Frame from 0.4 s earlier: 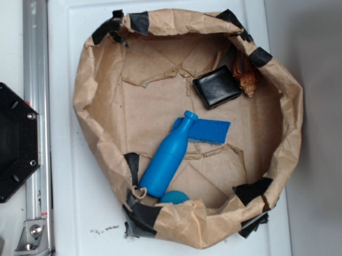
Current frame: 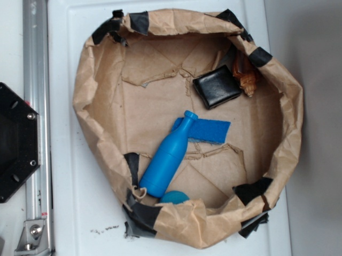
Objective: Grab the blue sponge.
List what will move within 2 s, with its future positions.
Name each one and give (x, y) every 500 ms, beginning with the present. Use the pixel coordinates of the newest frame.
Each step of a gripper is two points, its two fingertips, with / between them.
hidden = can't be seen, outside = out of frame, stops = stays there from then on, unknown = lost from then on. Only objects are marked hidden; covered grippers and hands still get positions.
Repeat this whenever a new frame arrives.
blue plastic bottle: (167, 158) (167, 158) (165, 158) (162, 158) (159, 157)
teal ball: (175, 205) (175, 205) (175, 203) (176, 196) (177, 190)
black wallet: (216, 87) (216, 87) (218, 87) (221, 87) (225, 87)
black robot gripper: outside (130, 74)/(126, 160) (194, 82)/(189, 152) (200, 87)/(194, 154) (206, 92)/(198, 155)

